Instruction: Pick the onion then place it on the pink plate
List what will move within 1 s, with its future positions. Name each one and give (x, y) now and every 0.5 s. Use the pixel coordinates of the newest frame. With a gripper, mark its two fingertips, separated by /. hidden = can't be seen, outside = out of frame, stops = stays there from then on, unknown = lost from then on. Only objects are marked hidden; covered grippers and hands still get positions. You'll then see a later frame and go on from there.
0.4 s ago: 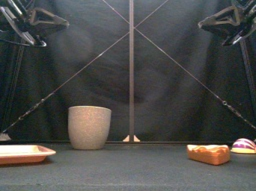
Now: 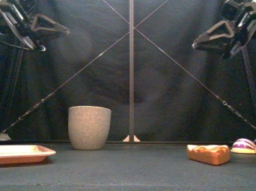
left gripper: (69, 31)/(68, 33) (69, 34)/(68, 36) (69, 37)/(67, 39)
right gripper: (193, 45)/(194, 47) (208, 78)/(204, 91) (254, 136)/(241, 137)

